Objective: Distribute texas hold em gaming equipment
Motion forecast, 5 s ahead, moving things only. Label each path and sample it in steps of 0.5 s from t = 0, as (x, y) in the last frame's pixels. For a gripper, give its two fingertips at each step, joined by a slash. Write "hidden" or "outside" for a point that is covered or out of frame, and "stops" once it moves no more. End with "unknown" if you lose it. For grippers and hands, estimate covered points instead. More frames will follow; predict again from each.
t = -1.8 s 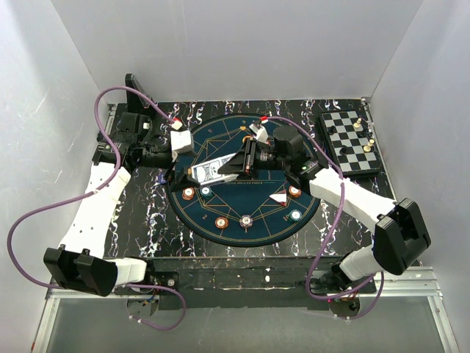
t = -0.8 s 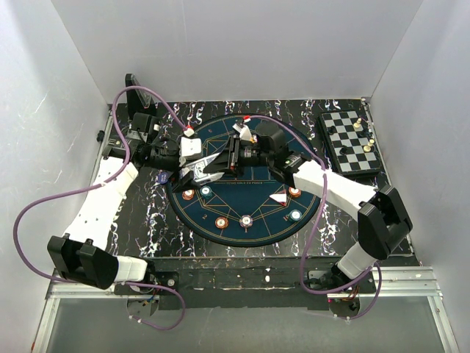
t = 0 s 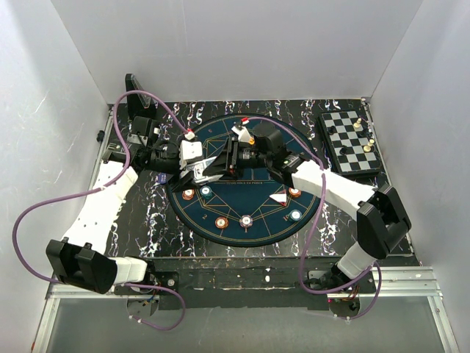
deck of playing cards: (207, 170) (206, 179) (207, 181) (208, 182) (210, 181) (212, 179) (213, 175) (214, 171) (215, 172) stops
blue-backed playing card: (208, 168) (206, 177) (208, 179) (209, 180) (211, 180) (213, 178) (214, 174) (215, 170) (216, 170) stops
left gripper: (194, 167)/(200, 184) (192, 174)/(196, 193) (193, 176)/(197, 194) (193, 176)/(198, 194) (194, 176)/(199, 194) (196, 174)/(201, 193) (198, 171)/(204, 190) (201, 168)/(207, 188) (204, 169)/(210, 189) stops
right gripper: (203, 172)/(207, 176) (209, 178)/(214, 182) (208, 178)/(214, 182) (210, 179)/(214, 183) (213, 180)/(217, 183) (214, 176)/(219, 180) (213, 175)/(217, 179) (209, 176)/(214, 179) (209, 176)/(213, 179) (209, 176)/(213, 179) (212, 173)/(218, 179)

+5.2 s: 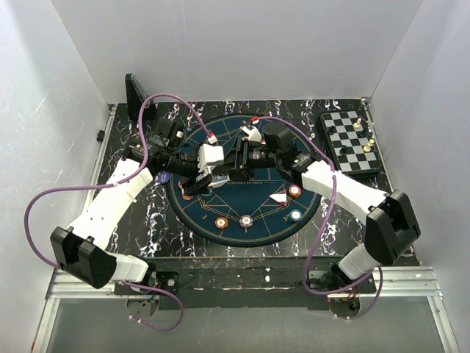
deck of playing cards: (215, 176) (217, 176) (218, 175) (220, 175) (220, 176) (220, 176) (220, 176) (222, 174) stops
blue-backed playing card: (216, 175) (217, 174) (219, 173) (220, 173) (220, 175) (220, 175) (221, 175) (223, 173) (225, 172) (228, 173) (230, 173)
left gripper: (206, 171)/(211, 192) (207, 171)/(212, 191) (208, 170)/(213, 191) (208, 170)/(214, 191) (208, 171)/(213, 192) (208, 171)/(213, 192) (208, 171)/(213, 192) (210, 169)/(216, 191) (212, 167)/(220, 190) stops
right gripper: (214, 170)/(222, 178) (215, 171)/(222, 178) (217, 173)/(223, 178) (220, 175)/(226, 179) (223, 176)/(231, 181) (231, 173)/(238, 179) (230, 171)/(240, 179) (218, 175)/(229, 182) (226, 175)/(232, 179) (233, 172)/(237, 175) (241, 170)/(244, 172)

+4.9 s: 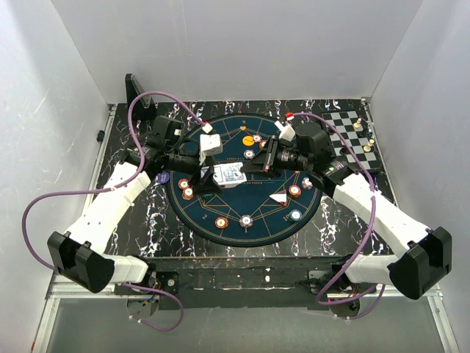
blue-backed playing card: (230, 174) (229, 170) (229, 170) (229, 170) (231, 170) (236, 169) (239, 167) (239, 168) (238, 168) (238, 168) (242, 169)
right gripper: (240, 169)/(243, 171) (249, 174)/(252, 175) (248, 168)/(258, 175) (240, 170)/(246, 175) (242, 171)/(245, 173) (247, 170)/(250, 173) (252, 168)/(256, 171) (250, 168)/(256, 173) (247, 171)/(254, 176) (248, 172)/(251, 174) (253, 173)/(256, 175)

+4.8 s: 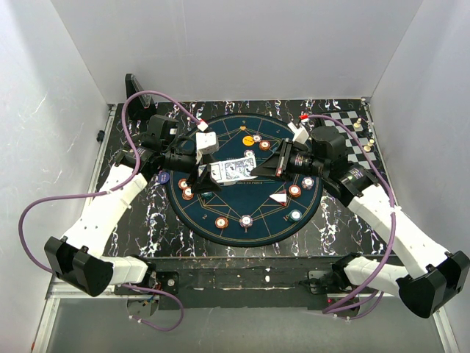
deck of playing cards: (225, 173) (225, 173) (225, 173) (221, 175) (218, 179) (217, 179) (217, 178) (217, 181) (217, 183) (217, 181) (220, 179)
blue-backed playing card: (239, 168) (246, 169) (256, 163) (251, 153) (222, 145) hidden hidden hidden hidden hidden hidden
blue-backed playing card: (225, 171) (225, 171) (225, 171) (222, 174) (219, 177) (218, 177) (218, 176) (217, 180) (218, 182) (219, 180) (222, 176)
left gripper: (210, 165)/(222, 190) (210, 165)/(222, 190) (210, 165)/(222, 190) (205, 169)/(218, 193) (202, 172)/(215, 196) (202, 173)/(214, 196) (202, 172)/(214, 195) (202, 175)/(213, 198) (203, 176)/(213, 199) (203, 174)/(214, 197) (203, 172)/(216, 196)
right gripper: (250, 173)/(253, 175) (257, 173)/(260, 176) (266, 167)/(269, 169) (259, 154)/(262, 156) (227, 144)/(230, 147) (210, 148)/(214, 152) (210, 143)/(219, 156) (236, 136)/(250, 150) (225, 171)/(240, 179) (221, 178)/(232, 184) (229, 175)/(236, 179)

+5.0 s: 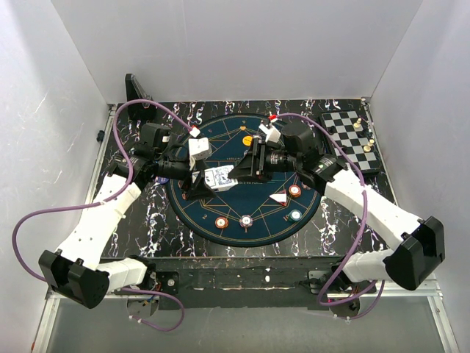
blue-backed playing card: (222, 176) (222, 175) (222, 176) (223, 174) (228, 173) (235, 170) (240, 169) (248, 164) (260, 145) (259, 132) (248, 133)
right gripper: (228, 175)/(235, 179) (238, 169)/(247, 177) (227, 169)/(240, 177) (225, 173)/(234, 178) (233, 173)/(238, 177) (242, 170)/(246, 173) (248, 169)/(252, 171) (258, 162)/(261, 164) (269, 143)/(272, 145) (268, 129)/(270, 131) (256, 129)/(259, 131)

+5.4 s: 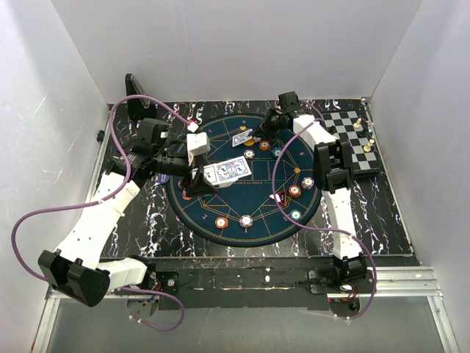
blue-backed playing card: (234, 168) (234, 168) (233, 168) (232, 169) (230, 169) (228, 171) (227, 174) (227, 175) (229, 176) (233, 177) (239, 177)
right gripper: (251, 134)/(254, 136) (251, 118)/(263, 129) (257, 118)/(272, 132) (263, 139)/(278, 153) (252, 163)/(267, 174) (235, 176)/(251, 184) (230, 180)/(247, 186) (230, 178)/(243, 183) (230, 176)/(237, 180) (240, 176)/(244, 178) (246, 176)/(249, 178)

